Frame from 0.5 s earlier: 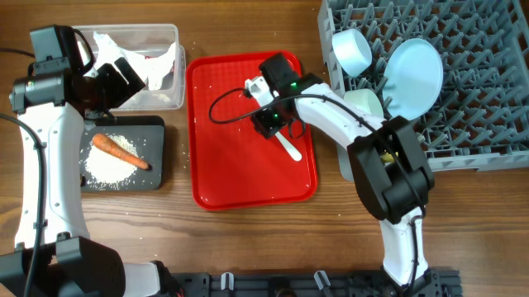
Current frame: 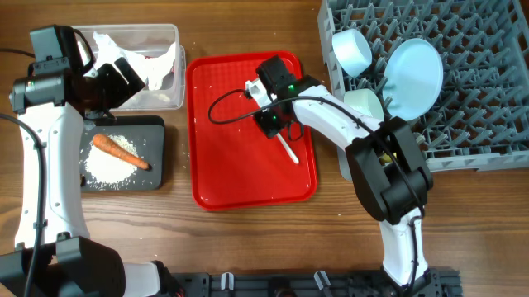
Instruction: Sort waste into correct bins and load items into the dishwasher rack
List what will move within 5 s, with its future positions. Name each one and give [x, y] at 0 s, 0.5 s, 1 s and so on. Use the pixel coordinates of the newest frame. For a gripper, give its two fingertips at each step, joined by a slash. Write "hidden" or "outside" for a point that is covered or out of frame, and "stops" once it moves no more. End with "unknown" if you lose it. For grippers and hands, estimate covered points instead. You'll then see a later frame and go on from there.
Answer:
white plastic spoon: [280, 138] [342, 118] [404, 97] [425, 112] [436, 136] [444, 152] [446, 155] [446, 155] hidden hidden [446, 155]
robot's right gripper: [266, 128]/[268, 127] [288, 113]/[289, 112] [389, 56]/[391, 55] [465, 105]/[466, 106] [482, 139]/[482, 141] [476, 117]/[487, 157] [423, 61]/[453, 83] [360, 94]/[385, 108] [333, 101]/[361, 107] [311, 94]/[349, 76] [328, 150]/[367, 132]

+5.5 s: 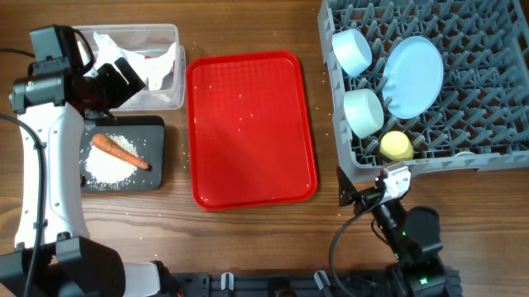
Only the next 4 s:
robot's left gripper: [105, 107]/[140, 80] [105, 107]/[140, 80] [105, 107]/[140, 80] [103, 82]/[145, 60] [113, 124]/[157, 115] [122, 151]/[164, 146] [132, 159]/[172, 154] stops

